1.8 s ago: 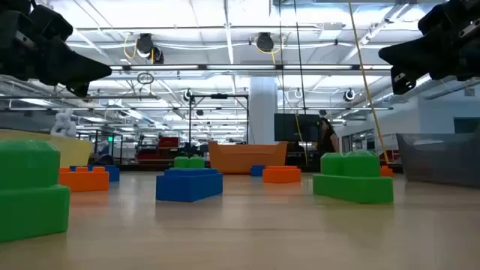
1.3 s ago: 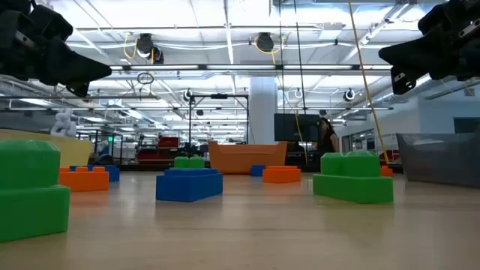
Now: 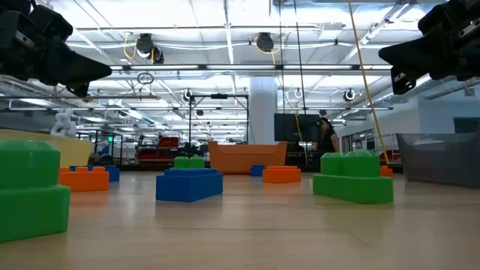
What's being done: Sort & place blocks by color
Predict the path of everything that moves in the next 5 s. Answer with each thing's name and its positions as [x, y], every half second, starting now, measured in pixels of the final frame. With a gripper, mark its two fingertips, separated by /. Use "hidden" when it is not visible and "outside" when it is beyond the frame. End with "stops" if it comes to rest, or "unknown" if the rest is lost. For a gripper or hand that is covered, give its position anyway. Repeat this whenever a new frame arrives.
robot's left gripper: [111, 71]/[109, 69] [111, 71]/[109, 69] [111, 71]/[109, 69] [111, 71]/[110, 70] [109, 8]/[107, 5] [115, 19]/[114, 16] [143, 46]/[145, 32] [163, 80]/[176, 73] [171, 101]/[184, 98] [184, 90]/[193, 86] [185, 90]/[193, 86]
robot's right gripper: [382, 63]/[382, 63] [382, 63]/[382, 63] [382, 59]/[382, 59] [381, 44]/[381, 44] [381, 44]/[381, 44] [376, 41]/[376, 41] [349, 32]/[348, 41] [298, 81]/[303, 84] [303, 115]/[309, 116] [355, 139]/[366, 138] [365, 160]/[378, 157]

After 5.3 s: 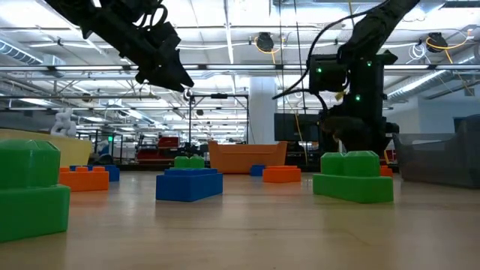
orange block: [375, 172] [371, 171] [351, 107] [433, 97] [455, 161] [460, 174] stops
green block: [189, 167] [189, 167] [189, 167] [189, 167] [189, 167] [189, 167] [189, 167] [189, 167] [189, 167] [188, 167] [143, 137]
robot's left gripper: [185, 90]/[194, 85] [186, 88]/[194, 84] [185, 90]/[193, 86] [184, 90]/[193, 86] [184, 91]/[193, 86] [186, 89]/[194, 84] [183, 95]/[190, 90] [194, 126]/[194, 127] [189, 155]/[183, 157] [187, 183]/[181, 187] [174, 129]/[174, 130]
robot's right gripper: [359, 168]/[370, 166] [356, 172]/[360, 171] [341, 107]/[343, 109] [420, 100]/[419, 101] [448, 120]/[445, 119] [366, 106]/[364, 113] [309, 121]/[307, 121] [292, 107]/[291, 108] [294, 107]/[292, 107] [300, 111]/[296, 110] [299, 113]/[297, 112]

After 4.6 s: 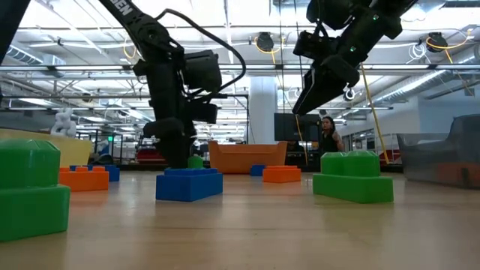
green block: [188, 167] [132, 129] [75, 92] hidden hidden hidden hidden hidden hidden hidden hidden
blue block: [95, 173] [95, 173] [95, 173] [95, 173] [95, 173] [95, 173] [95, 173] [95, 173] [95, 173] [108, 167] [170, 134]
robot's left gripper: [187, 177]/[183, 180] [156, 121]/[156, 121] [70, 100]/[70, 101] [42, 127]/[40, 132] [47, 127]/[45, 134] [111, 107]/[115, 106] [107, 134]/[108, 136] [103, 157]/[105, 161] [104, 163]/[108, 168] [115, 177]/[114, 181] [209, 106]/[212, 107]
robot's right gripper: [300, 112]/[296, 110] [300, 114]/[298, 113] [301, 115]/[298, 113] [302, 115]/[299, 114] [300, 114]/[298, 113] [287, 113]/[289, 110] [287, 117]/[290, 114] [291, 120]/[293, 116] [292, 121]/[294, 118] [294, 123]/[297, 119] [292, 121]/[298, 120]

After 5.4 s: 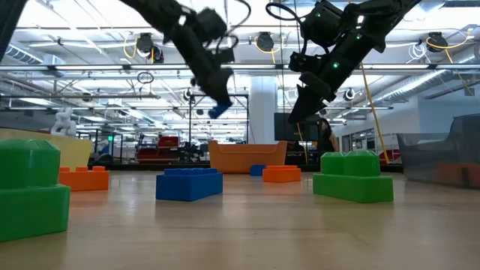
blue block: [220, 108] [228, 152] hidden hidden hidden hidden hidden hidden hidden hidden hidden
blue block: [263, 170] [263, 170] [263, 170] [263, 170] [263, 170] [263, 170] [263, 170] [262, 170] [261, 165] [258, 138] [254, 111]
robot's left gripper: [225, 107]/[230, 108] [226, 117]/[239, 119] [218, 91]/[229, 90] [221, 61]/[225, 48] [210, 64]/[213, 49] [206, 69]/[207, 55] [198, 63]/[197, 50] [193, 63]/[190, 49] [193, 63]/[190, 50] [191, 67]/[188, 54] [187, 79]/[186, 68]
robot's right gripper: [291, 120]/[297, 120] [291, 120]/[296, 119] [291, 120]/[295, 118] [287, 117]/[296, 118] [277, 124]/[291, 127] [255, 125]/[271, 126] [254, 152]/[276, 154] [252, 156]/[274, 158] [256, 166]/[278, 169] [269, 175]/[284, 174] [256, 134]/[263, 135]

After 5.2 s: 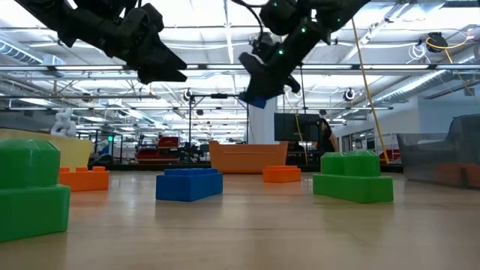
blue block: [253, 100] [264, 122] hidden hidden hidden hidden hidden hidden hidden hidden hidden
orange block: [282, 174] [282, 174] [282, 174] [282, 174] [282, 174] [282, 174] [291, 162] [350, 100] [425, 120] [451, 154] [449, 172]
robot's left gripper: [187, 79]/[187, 68] [187, 78]/[187, 67] [182, 87]/[181, 77] [182, 87]/[182, 76] [182, 87]/[183, 77] [182, 88]/[184, 77] [179, 93]/[180, 83] [179, 93]/[180, 83] [180, 90]/[182, 80] [180, 90]/[182, 79] [157, 78]/[157, 59]
robot's right gripper: [251, 103]/[257, 104] [259, 124]/[267, 126] [247, 115]/[263, 122] [281, 109]/[274, 116] [306, 150]/[288, 147] [293, 173]/[277, 168] [295, 177]/[289, 175] [359, 100]/[356, 101] [453, 101]/[448, 103] [478, 114]/[463, 119] [454, 108]/[442, 115]

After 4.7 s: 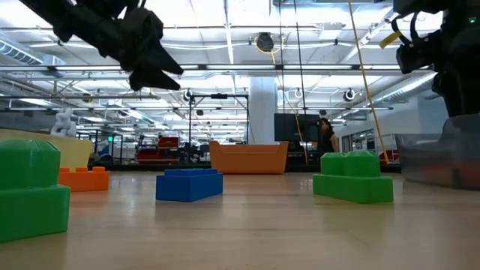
orange block: [79, 179] [79, 179] [79, 179] [83, 178] [91, 175] [126, 177] [152, 178] [159, 178] [157, 178] [215, 92] [245, 49]
robot's left gripper: [180, 86]/[182, 72] [139, 87]/[139, 64] [93, 140]/[88, 134] [84, 151]/[78, 148] [79, 191]/[63, 198] [90, 186]/[85, 188] [137, 162]/[133, 163] [173, 150]/[148, 159] [165, 181]/[147, 187] [218, 101]/[215, 97] [242, 64]/[243, 50]
robot's right gripper: [472, 110]/[458, 118] [448, 106]/[436, 114] [434, 102]/[420, 112] [430, 101]/[417, 111] [430, 101]/[417, 111] [421, 99]/[410, 109] [415, 96]/[405, 108] [415, 96]/[405, 107] [418, 110]/[407, 120] [347, 45]/[326, 62] [307, 48]/[288, 37]

